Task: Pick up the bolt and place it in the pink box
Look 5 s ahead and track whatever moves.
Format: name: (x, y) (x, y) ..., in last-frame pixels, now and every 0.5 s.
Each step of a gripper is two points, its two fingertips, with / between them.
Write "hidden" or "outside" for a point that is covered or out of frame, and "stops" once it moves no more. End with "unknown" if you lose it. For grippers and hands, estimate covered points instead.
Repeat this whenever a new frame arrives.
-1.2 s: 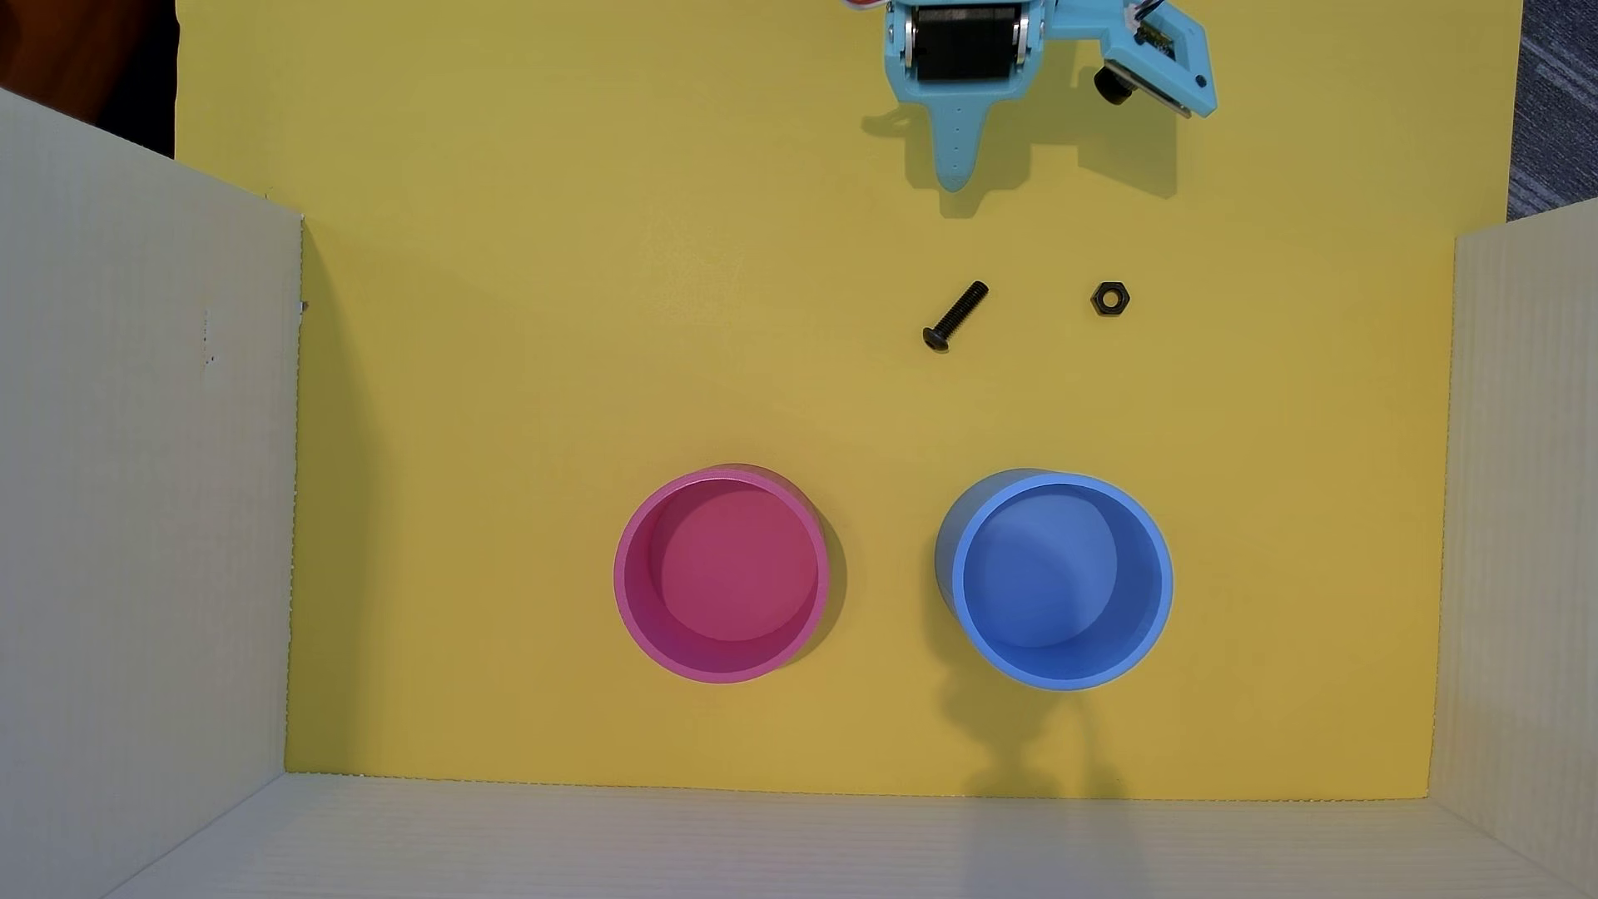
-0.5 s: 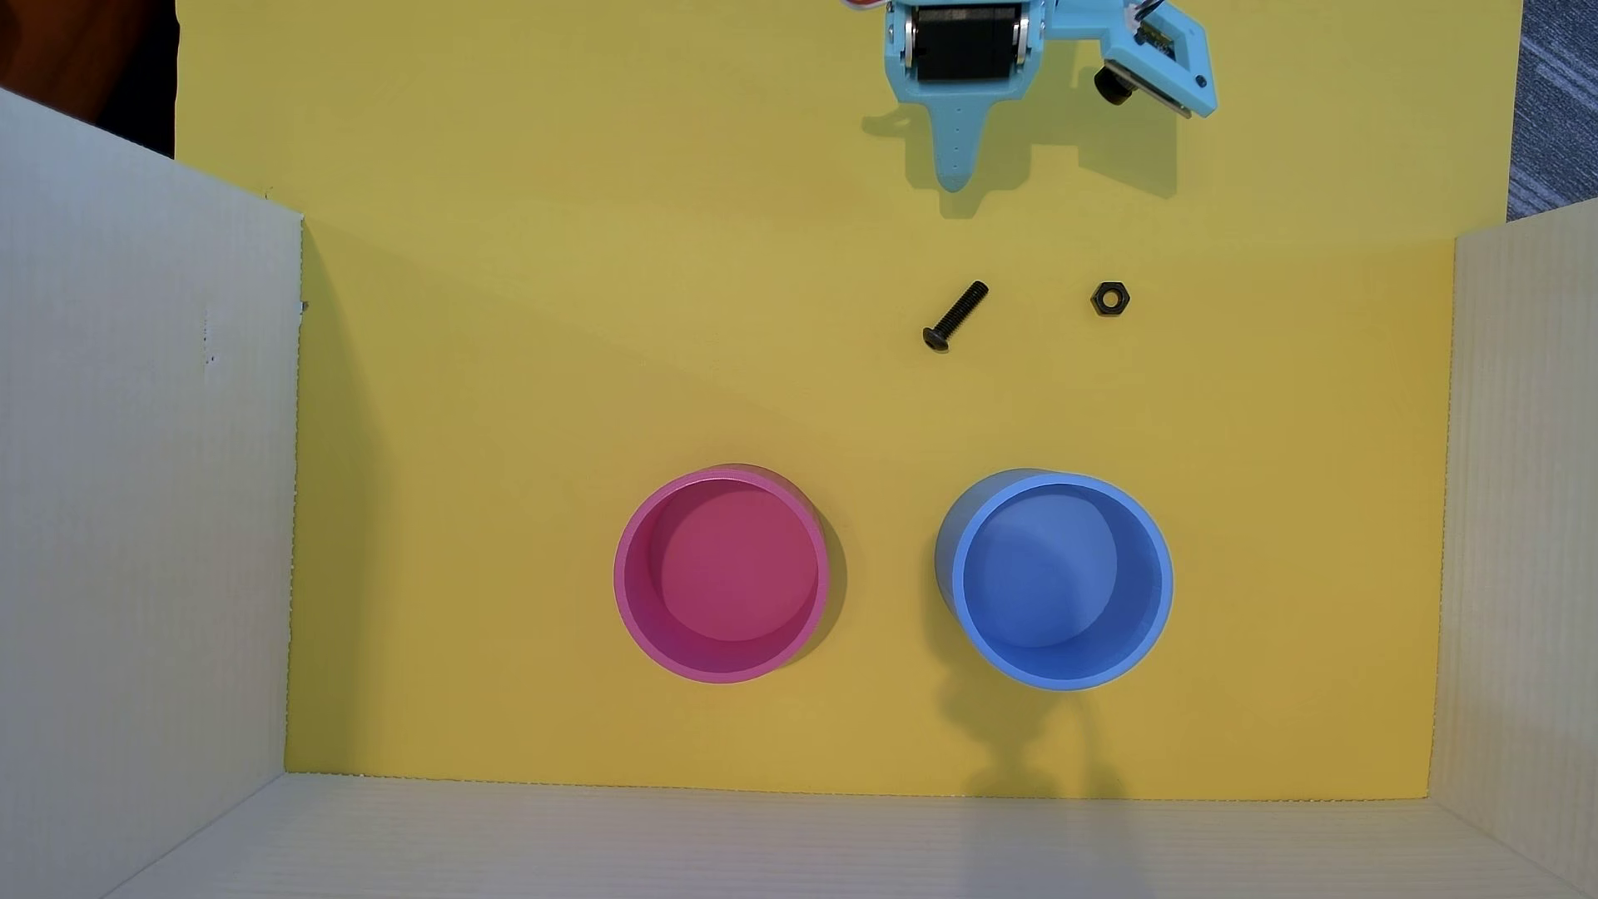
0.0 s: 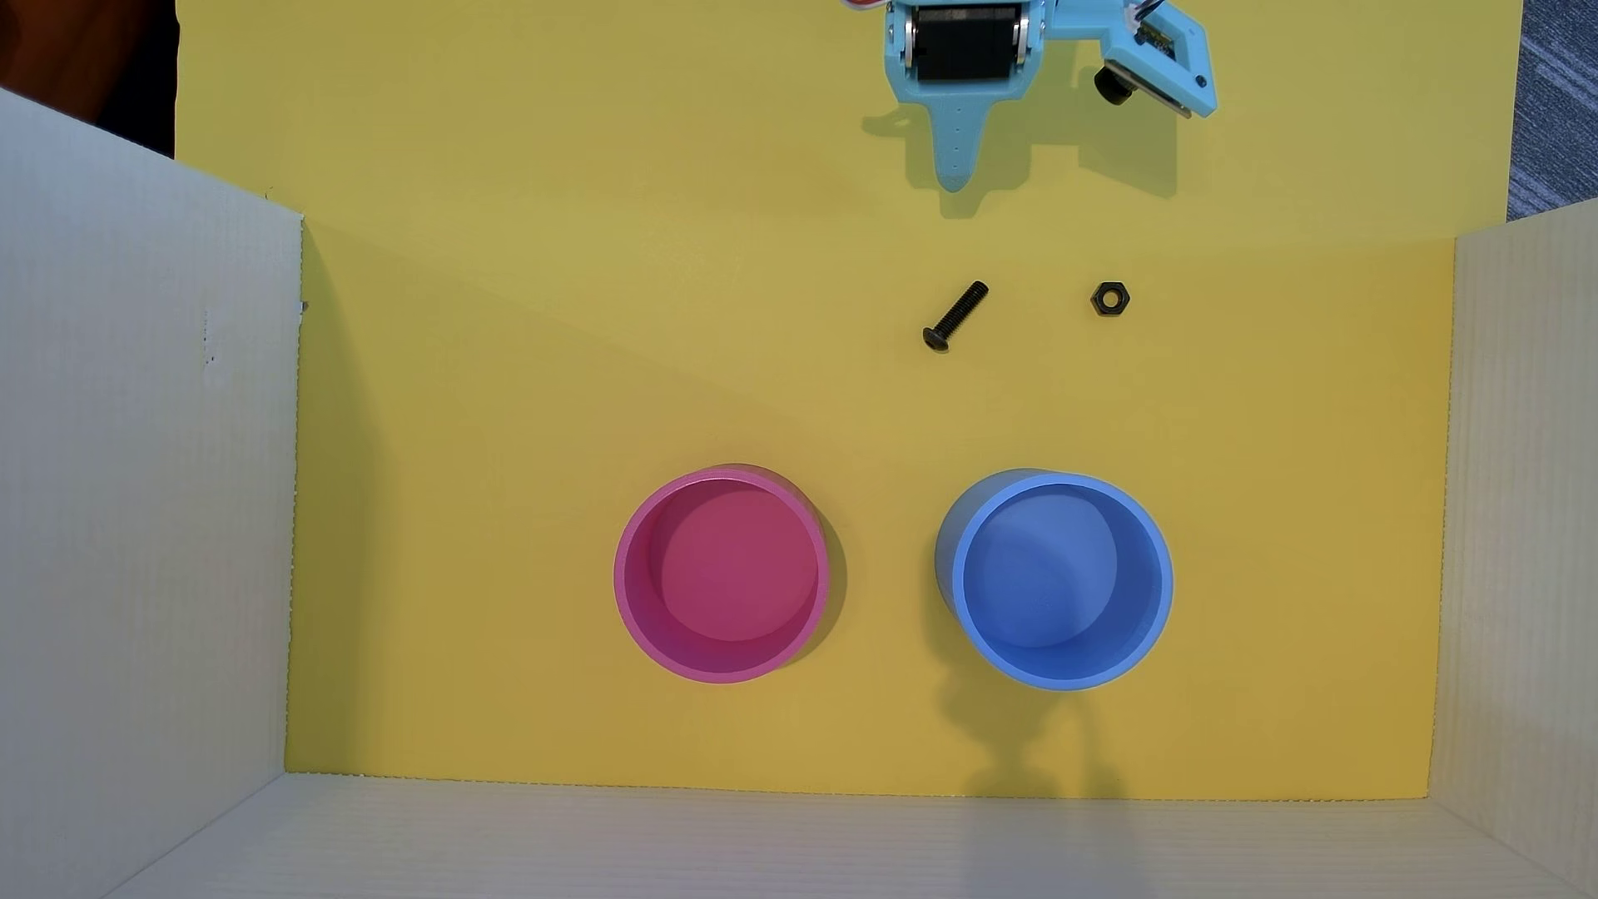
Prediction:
gripper: (942, 177)/(942, 178) (942, 177)/(942, 178) (941, 177)/(941, 178) (931, 183)/(931, 185) (914, 204)/(914, 207) (919, 253)/(920, 256) (915, 292)/(929, 328) (937, 265)/(953, 301) (943, 267)/(961, 301) (941, 265)/(959, 299) (932, 282)/(934, 288)

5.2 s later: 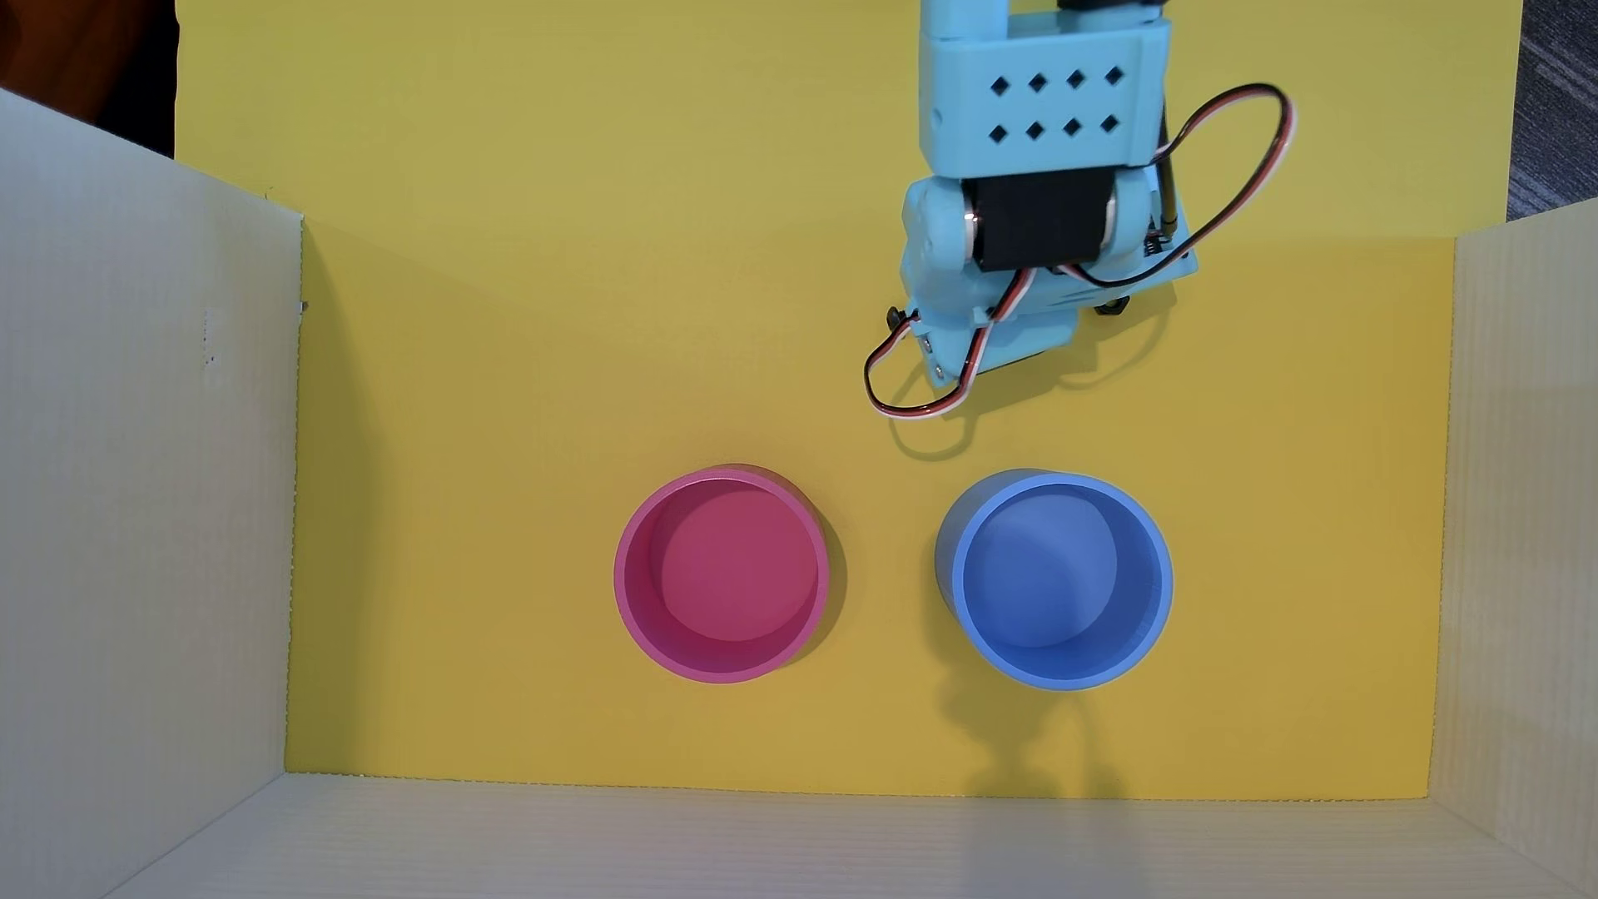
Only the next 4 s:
black bolt: (926, 307) hidden hidden hidden hidden (722, 522) (702, 522) stops
gripper: (928, 281)/(931, 287) (882, 351)/(883, 358) (805, 479)/(805, 487) (711, 522)/(709, 531) (771, 474)/(769, 491) (854, 354)/(854, 355) (896, 209)/(896, 209) (958, 183)/(958, 184) (929, 145)/(929, 146)

